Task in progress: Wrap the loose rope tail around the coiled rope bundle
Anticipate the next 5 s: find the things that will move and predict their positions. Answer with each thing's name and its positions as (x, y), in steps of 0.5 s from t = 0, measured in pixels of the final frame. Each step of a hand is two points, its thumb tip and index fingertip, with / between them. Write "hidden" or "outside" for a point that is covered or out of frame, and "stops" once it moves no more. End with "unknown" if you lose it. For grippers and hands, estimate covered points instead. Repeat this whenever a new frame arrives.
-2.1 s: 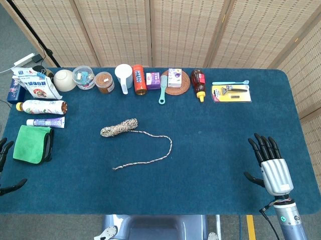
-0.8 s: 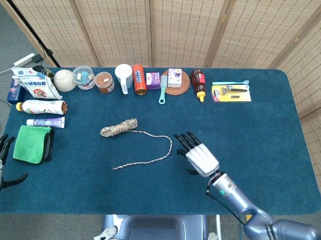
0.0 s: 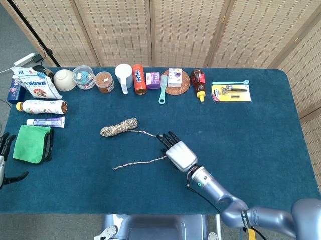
left robot hand: (29, 173)/(16, 136) (28, 173)/(15, 136) (28, 173)/(15, 136) (28, 173)/(16, 136) (29, 173)/(17, 136) (29, 173)/(17, 136) (31, 171)/(20, 135) (44, 161)/(36, 125) (69, 149)/(69, 114) (96, 142)/(100, 108) (108, 141)/(113, 110)
right robot hand: (172, 164)/(162, 151) (167, 160)/(159, 151) (166, 157)/(157, 149) (166, 154)/(160, 149) (167, 153)/(163, 150) (167, 152)/(164, 150) (168, 152)/(165, 149) (171, 152)/(168, 149) (176, 151)/(173, 147) (182, 150)/(179, 146) (185, 150)/(182, 146)

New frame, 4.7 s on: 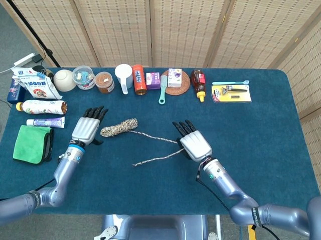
coiled rope bundle with loose tail: (133, 135) (134, 135) (135, 135) (138, 134) (144, 135) (147, 136) (147, 138) (148, 140) (150, 141) (154, 145) (155, 145)
left robot hand: (103, 142)/(108, 109) (111, 141)/(116, 110) (117, 139)/(121, 115) (121, 135)/(125, 120) (130, 135)/(136, 121) (137, 138)/(144, 124) (141, 140)/(148, 128) (141, 143)/(149, 131) (143, 147)/(151, 135) (145, 151)/(154, 140) (143, 151)/(152, 142)
right robot hand: (183, 150)/(180, 146) (186, 150)/(183, 146) (188, 149)/(185, 146) (188, 150)/(184, 147) (181, 154)/(178, 150) (169, 154)/(167, 150) (157, 149)/(155, 144) (153, 136)/(152, 131) (153, 122)/(152, 117) (157, 112)/(156, 108) (167, 106)/(167, 101)

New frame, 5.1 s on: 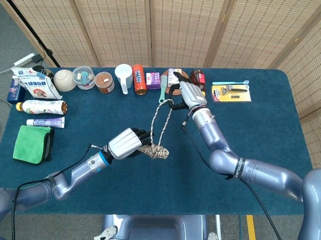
coiled rope bundle with loose tail: (155, 145) (157, 143) (159, 137) (161, 130) (162, 124) (162, 120) (161, 123) (160, 129) (158, 132) (159, 138) (161, 139)
left robot hand: (142, 151)/(151, 142) (143, 149)/(152, 138) (146, 143)/(154, 131) (149, 136)/(158, 122) (152, 129)/(158, 115) (152, 125)/(158, 111) (153, 127)/(159, 114) (153, 130)/(160, 118) (153, 133)/(160, 120) (155, 139)/(163, 126) (156, 141)/(164, 130)
right robot hand: (171, 104)/(170, 100) (175, 110)/(175, 105) (177, 120)/(177, 116) (178, 135)/(177, 130) (178, 147)/(177, 143) (175, 155)/(174, 151) (167, 157)/(165, 152) (159, 157)/(157, 152) (155, 156)/(153, 151) (156, 146)/(154, 141) (164, 124)/(163, 119)

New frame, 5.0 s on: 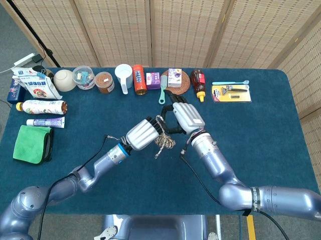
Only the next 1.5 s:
coiled rope bundle with loose tail: (161, 140) (160, 139) (160, 136) (159, 130)
left robot hand: (156, 141)/(164, 130) (152, 140)/(160, 131) (151, 138)/(160, 128) (150, 132)/(159, 120)
right robot hand: (163, 125)/(162, 120) (177, 112)/(178, 107) (181, 116)/(180, 102) (189, 129)/(189, 102)

